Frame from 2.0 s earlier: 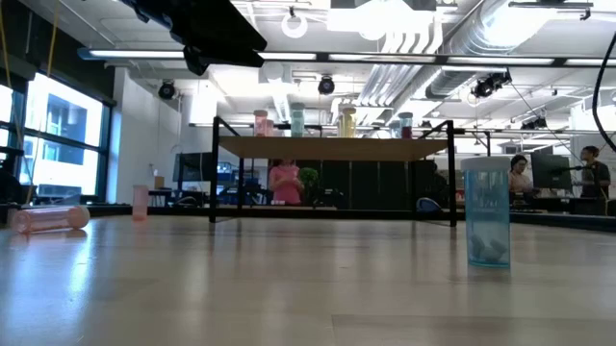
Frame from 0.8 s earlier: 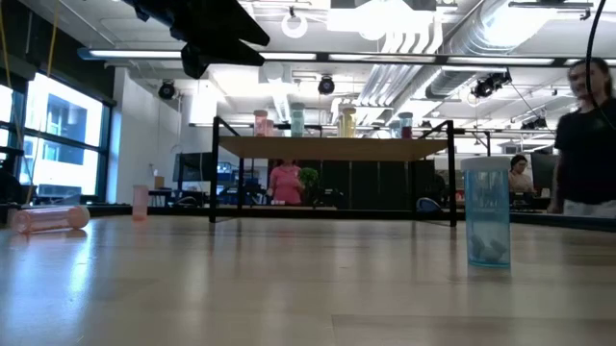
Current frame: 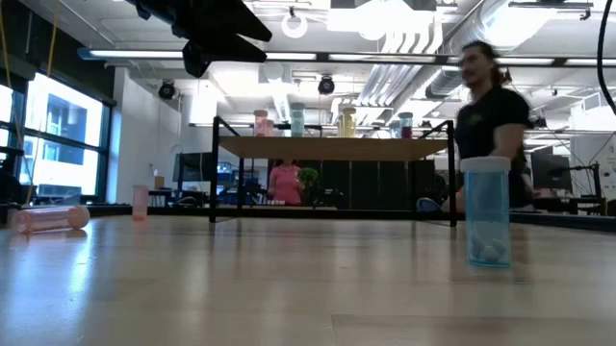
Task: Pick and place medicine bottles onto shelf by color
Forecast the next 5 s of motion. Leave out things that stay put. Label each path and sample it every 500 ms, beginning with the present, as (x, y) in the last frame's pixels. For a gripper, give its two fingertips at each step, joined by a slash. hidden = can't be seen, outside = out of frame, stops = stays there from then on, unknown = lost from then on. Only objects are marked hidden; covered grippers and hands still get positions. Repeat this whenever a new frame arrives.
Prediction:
robot's left gripper: (266, 58)/(270, 40) (266, 58)/(270, 40) (266, 58)/(270, 40) (266, 58)/(270, 40) (266, 58)/(270, 40) (266, 58)/(270, 40) (266, 58)/(270, 40) (266, 57)/(269, 41) (268, 53)/(268, 44) (282, 28)/(282, 24) (284, 43)/(286, 38)

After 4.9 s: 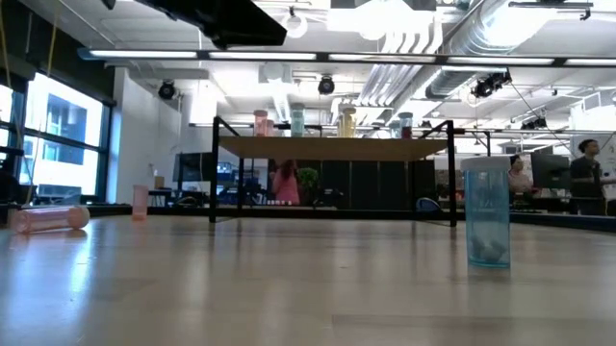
blue medicine bottle: hidden hidden hidden (429, 51) (414, 87) (419, 96) (426, 94) (406, 111) (404, 115) (401, 119) (402, 125)
robot's left gripper: (284, 41)/(286, 35) (282, 54)/(286, 53) (285, 57)/(287, 52) (285, 58)/(287, 52) (284, 59)/(286, 55) stops
robot's right gripper: outside outside outside (417, 40)/(420, 45) (405, 81)/(407, 85) (415, 87)/(417, 92) (422, 85)/(423, 89) (403, 101)/(405, 106) (400, 105)/(402, 109) (396, 112)/(398, 116) (398, 120)/(400, 124)

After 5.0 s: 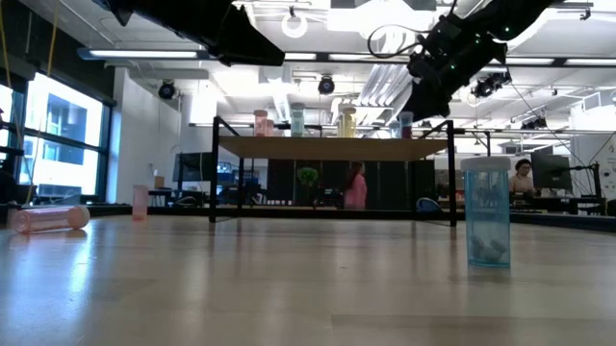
robot's right gripper: (398, 120)/(400, 124) (397, 121)/(400, 125) (397, 122)/(400, 125) (395, 127)/(398, 130) (396, 127)/(398, 131) (393, 125)/(396, 129) (392, 118)/(396, 122) (395, 94)/(399, 99) (395, 75)/(398, 83) (397, 89)/(404, 97) (385, 101)/(396, 108)

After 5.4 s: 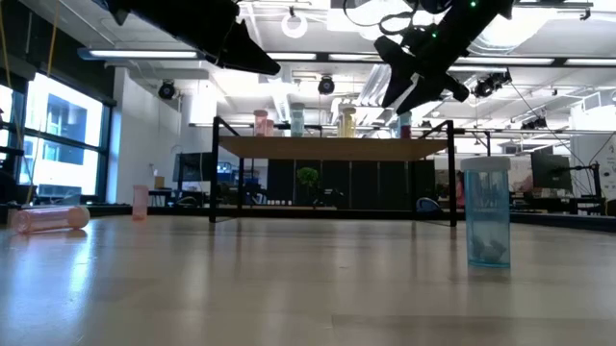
robot's left gripper: (277, 72)/(279, 71) (277, 72)/(279, 70) (277, 71)/(279, 70) (277, 71)/(279, 70) (277, 71)/(279, 70) (263, 66)/(265, 62) (220, 82)/(220, 73) (139, 130)/(142, 120) (79, 163)/(82, 155) (50, 172)/(58, 169) (32, 190)/(40, 191)
robot's right gripper: (383, 108)/(396, 114) (377, 117)/(390, 123) (380, 118)/(393, 123) (385, 120)/(399, 124) (387, 121)/(400, 125) (383, 114)/(396, 118) (380, 83)/(392, 88) stops

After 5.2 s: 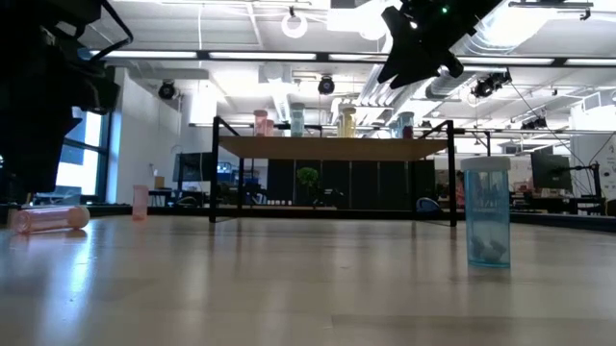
pink medicine bottle with white cap: (50, 219) (50, 219) (50, 219) (60, 216) (105, 189) (181, 121) (237, 47) (270, 2) hidden hidden hidden
robot's left gripper: (35, 191)/(44, 191) (34, 209)/(45, 213) (23, 225)/(32, 233) (31, 228)/(32, 231) (76, 211)/(76, 211) (199, 125)/(199, 118) (265, 53)/(265, 45) outside outside outside outside
robot's right gripper: (379, 82)/(390, 88) (379, 82)/(390, 88) (378, 81)/(389, 87) (378, 81)/(388, 87) (366, 70)/(373, 79) (355, 35)/(356, 49) (355, 27)/(355, 44) (343, 3)/(336, 22) outside outside outside

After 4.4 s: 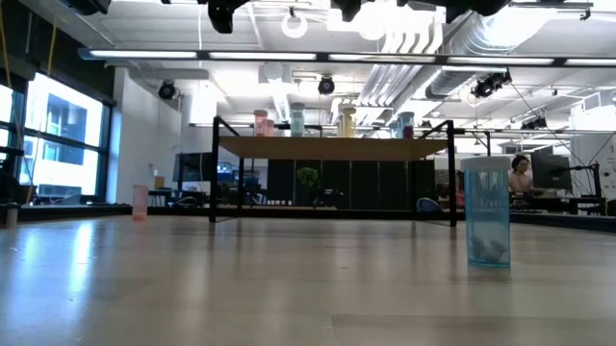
pink medicine bottle with white cap: hidden hidden hidden (295, 0) (300, 18) (308, 41) (315, 64) (309, 95) (299, 85) stops
robot's left gripper: outside outside outside outside outside (300, 34)/(303, 19) (291, 57)/(294, 40) (279, 59)/(280, 43) (272, 68)/(270, 48) (291, 77)/(290, 58) (296, 80)/(294, 63)
robot's right gripper: outside outside outside outside outside outside/(290, 9) (306, 61)/(306, 69) (305, 96)/(305, 104) (290, 79)/(289, 89) stops

